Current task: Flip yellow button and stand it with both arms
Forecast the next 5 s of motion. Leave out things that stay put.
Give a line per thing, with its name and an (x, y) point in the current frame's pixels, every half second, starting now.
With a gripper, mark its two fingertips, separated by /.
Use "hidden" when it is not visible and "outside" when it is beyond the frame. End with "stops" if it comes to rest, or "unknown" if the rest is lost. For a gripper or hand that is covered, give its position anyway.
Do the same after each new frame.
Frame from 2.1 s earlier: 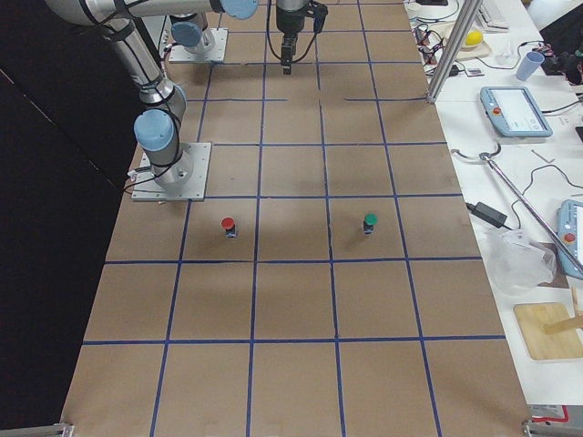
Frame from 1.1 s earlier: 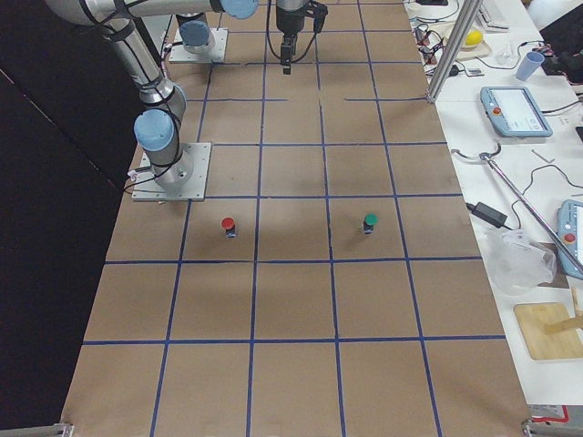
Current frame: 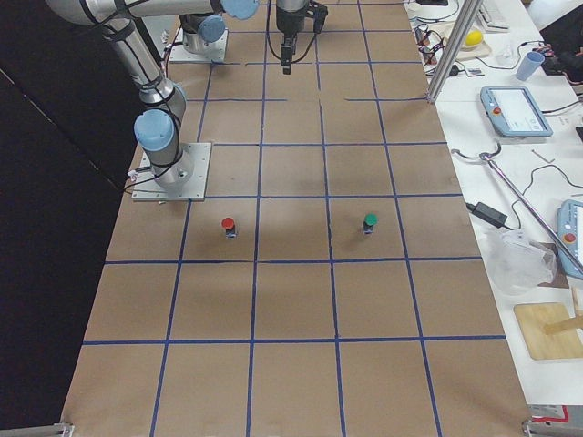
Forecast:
robot's left gripper: outside outside outside (305, 0)/(290, 4) (303, 3)/(288, 7) (302, 5)/(289, 8) (302, 5)/(290, 8) (299, 6)/(294, 7) (302, 2)/(297, 4) outside outside
robot's right gripper: (292, 56)/(287, 74) (292, 56)/(287, 73) (292, 55)/(287, 73) (293, 56)/(288, 74) (293, 55)/(288, 73) (293, 55)/(289, 73) (294, 56)/(289, 74) (296, 56)/(291, 74) (297, 55)/(292, 73) (296, 54)/(290, 72) (298, 41)/(285, 61)

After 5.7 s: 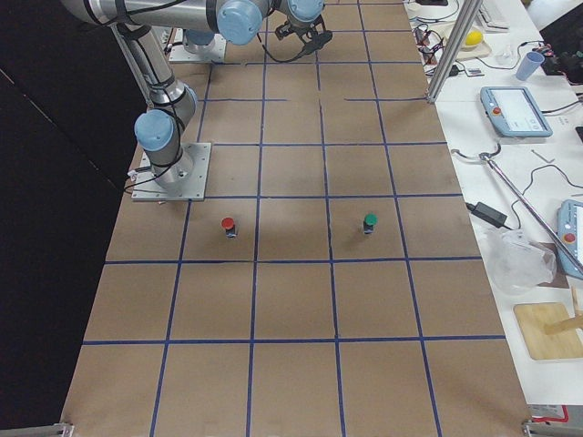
robot's right gripper: (311, 16)/(286, 33) outside/(291, 7) outside outside outside outside outside outside outside stops

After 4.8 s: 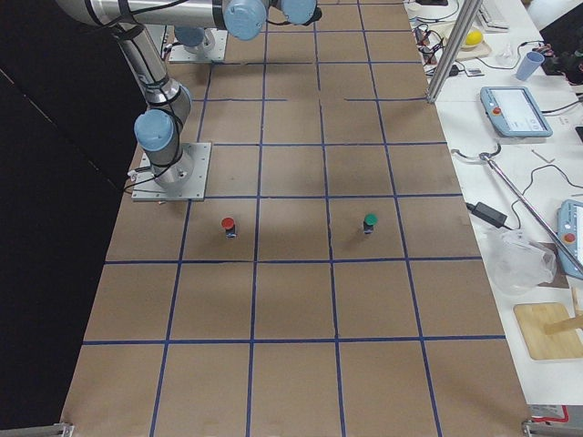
yellow push button: hidden hidden (300, 41) (300, 65) (299, 110) (299, 156) (300, 185) (300, 209) (298, 218) (297, 224) (296, 224)
robot's left gripper: outside outside outside outside (321, 4)/outside outside/(317, 4) outside outside outside stops
robot's right gripper: outside outside (310, 18)/(299, 26) (295, 58)/(290, 68) (294, 100)/(294, 110) (299, 146)/(302, 156) (302, 177)/(305, 186) (302, 199)/(304, 209) (299, 211)/(302, 221) (298, 214)/(300, 225) (297, 213)/(300, 226)

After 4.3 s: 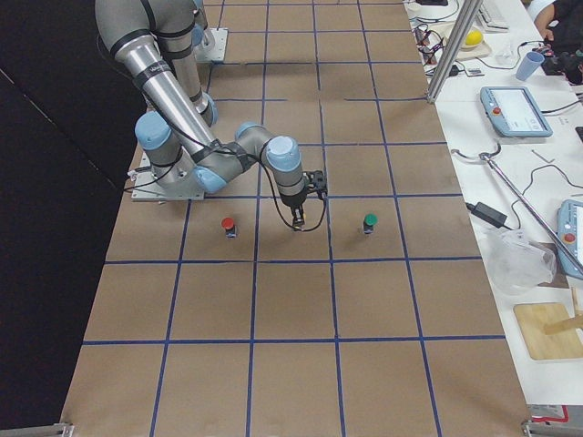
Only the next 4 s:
robot's right gripper: (298, 213)/(300, 224) (297, 215)/(299, 225) (296, 208)/(300, 230) (296, 198)/(299, 222) (295, 155)/(291, 181) (299, 94)/(291, 115) (285, 62)/(277, 81) (287, 57)/(281, 75) (287, 56)/(281, 74)

